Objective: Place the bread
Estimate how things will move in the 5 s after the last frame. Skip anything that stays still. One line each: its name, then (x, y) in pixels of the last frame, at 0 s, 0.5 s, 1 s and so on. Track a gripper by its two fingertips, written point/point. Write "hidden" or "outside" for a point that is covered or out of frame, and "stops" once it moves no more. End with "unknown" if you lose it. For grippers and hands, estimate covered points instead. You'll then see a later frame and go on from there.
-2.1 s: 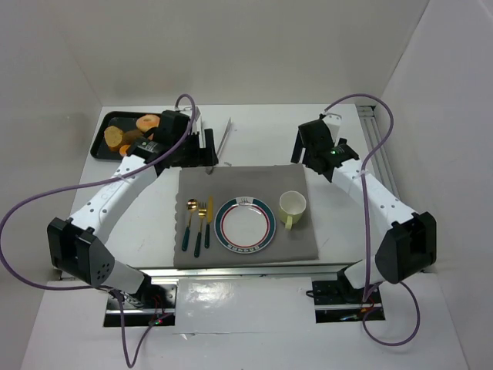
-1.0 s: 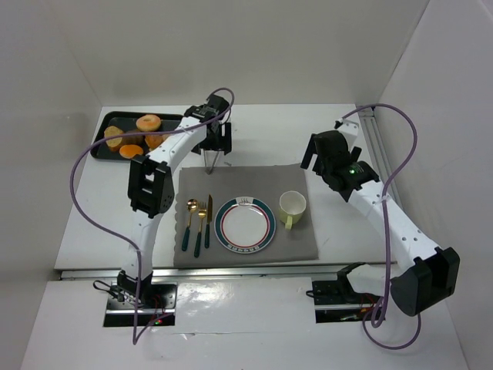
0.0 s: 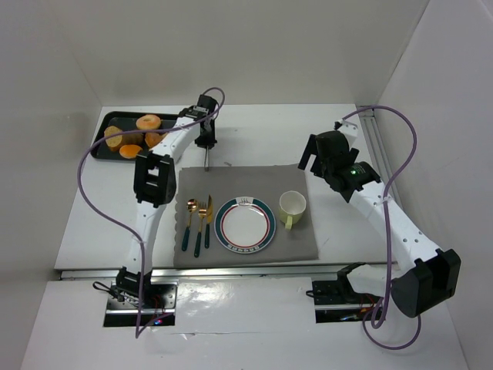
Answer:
metal tongs: (207, 142) (172, 130) (139, 130) (139, 123) (141, 126) (140, 123) (155, 126) (203, 170) (224, 212) (210, 195) (146, 145)
orange bagel: (149, 123) hidden (149, 123) (149, 123) (149, 123) (151, 119) (174, 118) (231, 163) (251, 216) (253, 222) (253, 222)
robot's left gripper: (207, 147)/(210, 147) (155, 123)/(165, 121) (137, 145)/(151, 139) (132, 126)/(144, 120) (135, 133)/(146, 126) (141, 135)/(147, 130) (140, 119)/(147, 115) (207, 189)/(214, 190) (221, 225)/(228, 228) (213, 205)/(226, 210) (142, 158)/(158, 153)
robot's right gripper: (306, 160)/(333, 169) (303, 162)/(329, 171) (300, 163)/(327, 171) (299, 164)/(326, 172) (298, 169)/(324, 176) (297, 169)/(324, 176) (298, 169)/(325, 176) (299, 168)/(326, 175) (298, 169)/(324, 175) (297, 169)/(324, 175) (293, 167)/(319, 173)

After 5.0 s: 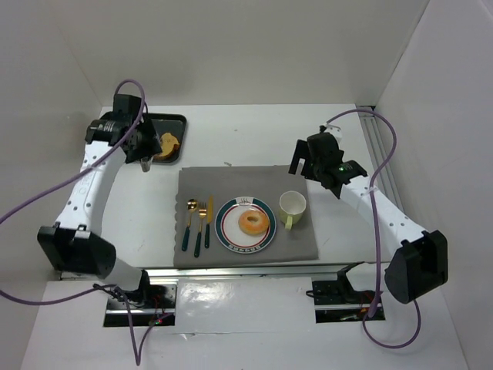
metal tongs: (146, 145) (152, 141) (157, 137) (163, 136) (211, 197) (217, 232) (204, 205) (169, 169) (108, 141) (106, 142) (106, 145)
small oblong bread piece: hidden hidden hidden (172, 119) (230, 184) (238, 218) (234, 216) (232, 213) stops
robot's left gripper: (142, 158)/(158, 153) (147, 149)/(161, 143) (152, 148)/(157, 146) (160, 138)/(166, 136) (210, 209)/(216, 210) (213, 238)/(219, 239) (202, 232)/(218, 234) (167, 159)/(184, 155) (106, 156)/(116, 147) (106, 153)/(116, 144) (105, 159)/(113, 151)
robot's right gripper: (294, 166)/(320, 173) (287, 169)/(312, 174) (284, 166)/(309, 172) (285, 166)/(310, 172) (286, 164)/(311, 170) (286, 166)/(312, 171) (286, 166)/(312, 171) (287, 167)/(313, 173) (283, 169)/(308, 174) (281, 178)/(306, 183) (283, 177)/(308, 181)

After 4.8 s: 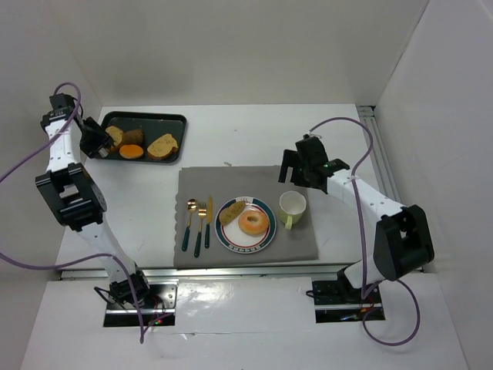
metal tongs: (106, 143) (106, 141) (105, 127) (172, 164) (197, 205) (202, 230) (201, 220) (199, 171) (207, 138) (215, 138) (214, 140)
thick bread slice: (114, 138) (114, 128) (112, 105) (201, 138) (243, 183) (246, 215) (244, 221) stops
robot's left gripper: (104, 155)/(113, 146) (109, 156)/(113, 152) (108, 130)/(113, 127) (170, 164)/(176, 163) (197, 211)/(201, 212) (200, 234)/(204, 236) (193, 224)/(206, 229) (186, 182)/(200, 183) (197, 133)/(210, 133) (205, 136)/(226, 136) (193, 125)/(218, 126)
robot's right gripper: (281, 178)/(306, 183) (287, 169)/(313, 174) (298, 158)/(324, 166) (301, 161)/(329, 167) (297, 162)/(324, 166) (301, 161)/(328, 168) (300, 162)/(327, 169) (297, 162)/(323, 168) (296, 166)/(323, 171) (303, 166)/(330, 173) (302, 170)/(329, 177)

